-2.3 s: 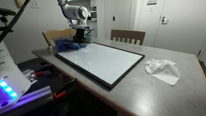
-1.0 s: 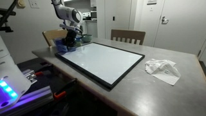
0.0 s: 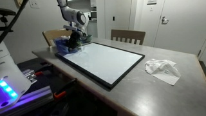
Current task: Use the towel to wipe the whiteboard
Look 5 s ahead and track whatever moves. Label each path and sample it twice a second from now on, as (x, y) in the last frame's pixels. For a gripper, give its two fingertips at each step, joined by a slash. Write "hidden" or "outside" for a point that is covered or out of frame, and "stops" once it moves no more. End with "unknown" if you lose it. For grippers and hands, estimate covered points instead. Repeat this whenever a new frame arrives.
blue towel: (67, 50) (68, 50) (68, 50) (69, 51) (70, 53) (71, 54) (72, 55) (77, 56) (81, 58) (85, 60) (89, 62)
gripper: (68, 52)/(67, 52) (70, 52)/(69, 51) (70, 52)/(69, 52) (70, 53)/(68, 53) (71, 55)/(70, 55) (72, 56)/(71, 56) (73, 56)/(72, 56) (77, 58)/(76, 58) (81, 60)/(80, 60) (83, 62)/(83, 62) (87, 63)/(86, 63)

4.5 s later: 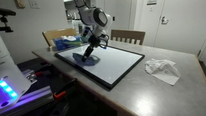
blue towel: (85, 60) (89, 62) (93, 64) (98, 68) (103, 70) (112, 70) (122, 69) (128, 66) (129, 63) (130, 61) (131, 60)
gripper: (83, 62)/(83, 62) (86, 63)/(86, 63) (93, 65)/(92, 66) (99, 70)/(98, 70) (100, 72)/(99, 71) (115, 73)/(113, 73) (123, 70)/(121, 70) (128, 68)/(126, 68) (127, 65)/(125, 64) (132, 62)/(129, 62) (133, 61)/(131, 61)

